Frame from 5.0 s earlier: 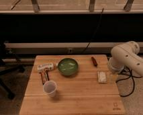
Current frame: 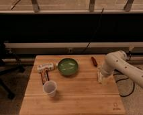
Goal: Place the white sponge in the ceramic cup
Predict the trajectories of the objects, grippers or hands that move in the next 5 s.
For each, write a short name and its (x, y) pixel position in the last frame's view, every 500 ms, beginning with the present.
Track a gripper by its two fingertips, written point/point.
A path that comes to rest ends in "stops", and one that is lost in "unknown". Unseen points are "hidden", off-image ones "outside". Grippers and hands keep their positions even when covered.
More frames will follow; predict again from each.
robot's right gripper: (102, 85)/(97, 71) (102, 85)/(96, 71) (101, 85)/(95, 71) (101, 85)/(95, 72) (102, 85)/(95, 72) (105, 85)/(96, 73) (106, 83)/(96, 72) (106, 83)/(97, 73) (103, 81)/(100, 77) (102, 79)/(101, 78) (102, 78)/(102, 77)

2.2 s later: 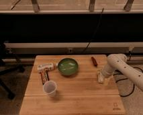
white sponge: (102, 77) (102, 77) (102, 77) (101, 76) (101, 76) (101, 76) (99, 75) (97, 75) (94, 74) (92, 74) (89, 74)
robot's right gripper: (103, 86)/(96, 73) (106, 84)/(96, 72) (106, 83)/(96, 72) (105, 82)/(98, 75) (102, 79)/(101, 78) (102, 78)/(102, 78) (102, 77)/(101, 77) (101, 76)/(100, 75) (101, 75)/(100, 74) (100, 74)/(99, 73) (99, 73)/(98, 73)

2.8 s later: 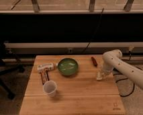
white sponge: (101, 75) (98, 75) (95, 75) (93, 74) (90, 74) (87, 73) (85, 73) (82, 72) (80, 72) (77, 72) (74, 71)
robot's right gripper: (102, 78)/(102, 77) (102, 77)/(101, 76) (101, 75)/(100, 75) (100, 74)/(100, 74) (99, 73)/(99, 73) (98, 73)/(97, 72) (96, 71)/(95, 71) (93, 71)/(92, 70) (89, 69)/(88, 69) (82, 69)/(81, 69) (76, 70)/(75, 70)

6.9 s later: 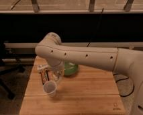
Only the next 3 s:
white sponge: (57, 77) (55, 81) (54, 85) (52, 86) (50, 86) (50, 87) (50, 87)
robot's right gripper: (61, 77)/(60, 77) (59, 81)/(58, 81) (59, 86)/(56, 86) (62, 85)/(49, 89) (63, 83)/(45, 89) (64, 80)/(46, 86) (61, 79)/(51, 82)

